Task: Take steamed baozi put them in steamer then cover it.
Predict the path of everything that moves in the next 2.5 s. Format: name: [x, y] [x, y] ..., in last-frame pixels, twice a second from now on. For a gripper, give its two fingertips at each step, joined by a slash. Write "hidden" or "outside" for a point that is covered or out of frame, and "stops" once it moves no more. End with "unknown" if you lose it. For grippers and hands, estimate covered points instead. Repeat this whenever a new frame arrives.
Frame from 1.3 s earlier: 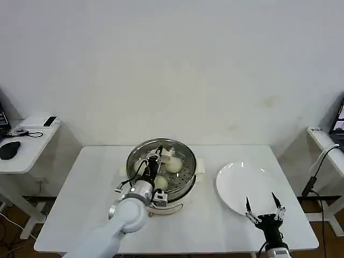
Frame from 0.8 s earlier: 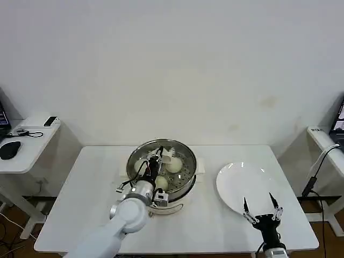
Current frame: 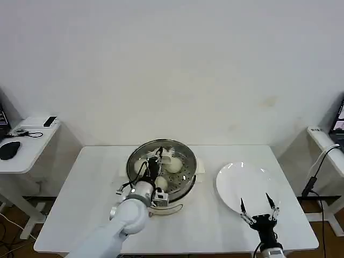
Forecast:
robot's left gripper: [164, 143]/[166, 158] [159, 144]/[161, 158] [149, 149]/[154, 163] [106, 164]/[124, 175] [76, 196]/[100, 198] [68, 211]/[92, 210]
robot's right gripper: [243, 196]/[264, 192] [241, 196]/[262, 192] [241, 197]/[262, 193] [232, 201]/[251, 197] [228, 208]/[248, 203] [223, 210]/[243, 204]

